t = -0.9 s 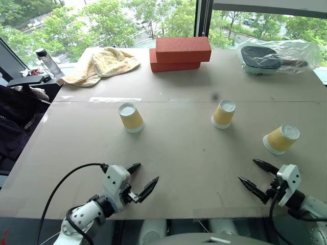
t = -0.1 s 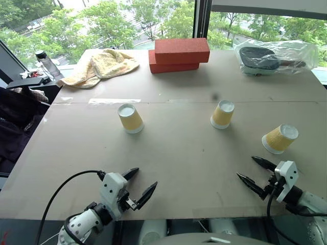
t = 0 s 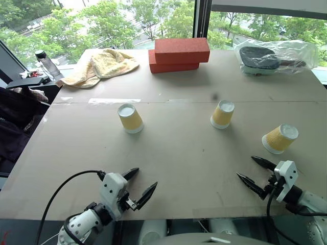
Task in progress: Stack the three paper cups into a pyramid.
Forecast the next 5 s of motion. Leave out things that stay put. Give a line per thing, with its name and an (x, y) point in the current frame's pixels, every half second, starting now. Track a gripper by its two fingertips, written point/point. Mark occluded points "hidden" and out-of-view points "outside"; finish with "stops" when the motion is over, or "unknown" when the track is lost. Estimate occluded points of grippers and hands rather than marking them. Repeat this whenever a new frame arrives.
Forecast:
yellow paper cup: (282, 139) (282, 139) (282, 139) (283, 136) (279, 137) (222, 151) (221, 152) (219, 154) stops
yellow paper cup: (224, 114) (224, 114) (224, 114) (224, 114) (224, 114) (224, 114) (223, 114) (223, 114) (231, 118) (244, 139) (246, 155)
left gripper: (139, 168)/(157, 182) (157, 137)/(171, 158) (176, 122)/(184, 149) (177, 127)/(185, 154) (176, 129)/(184, 155) (173, 126)/(178, 156) (171, 122)/(177, 151) (169, 118)/(177, 146) stops
right gripper: (237, 173)/(251, 156) (255, 168)/(275, 156) (284, 141)/(308, 136) (276, 131)/(298, 124) (272, 130)/(292, 125) (215, 150)/(230, 136) (214, 134)/(231, 122) (214, 118)/(231, 107) (223, 116)/(240, 106) (236, 138)/(254, 126) (237, 159)/(256, 141)

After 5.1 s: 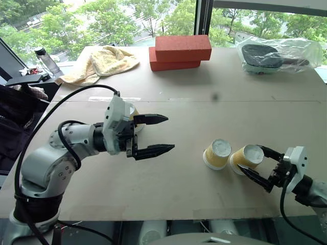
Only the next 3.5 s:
yellow paper cup: (131, 118) (132, 118) (134, 116) (134, 115) (155, 116) (230, 124) (244, 140) (249, 142)
left gripper: (169, 118)/(175, 145) (144, 97)/(166, 112) (117, 107)/(143, 113) (117, 104)/(140, 108) (147, 103)/(163, 109) (235, 103)/(245, 122) (251, 120)/(258, 142) (258, 122)/(263, 144)
right gripper: (237, 164)/(256, 145) (251, 144)/(265, 121) (235, 138)/(244, 110) (233, 140)/(241, 112) (239, 146)/(248, 119) (262, 161)/(276, 138) (266, 173)/(282, 150) (274, 185)/(291, 163)

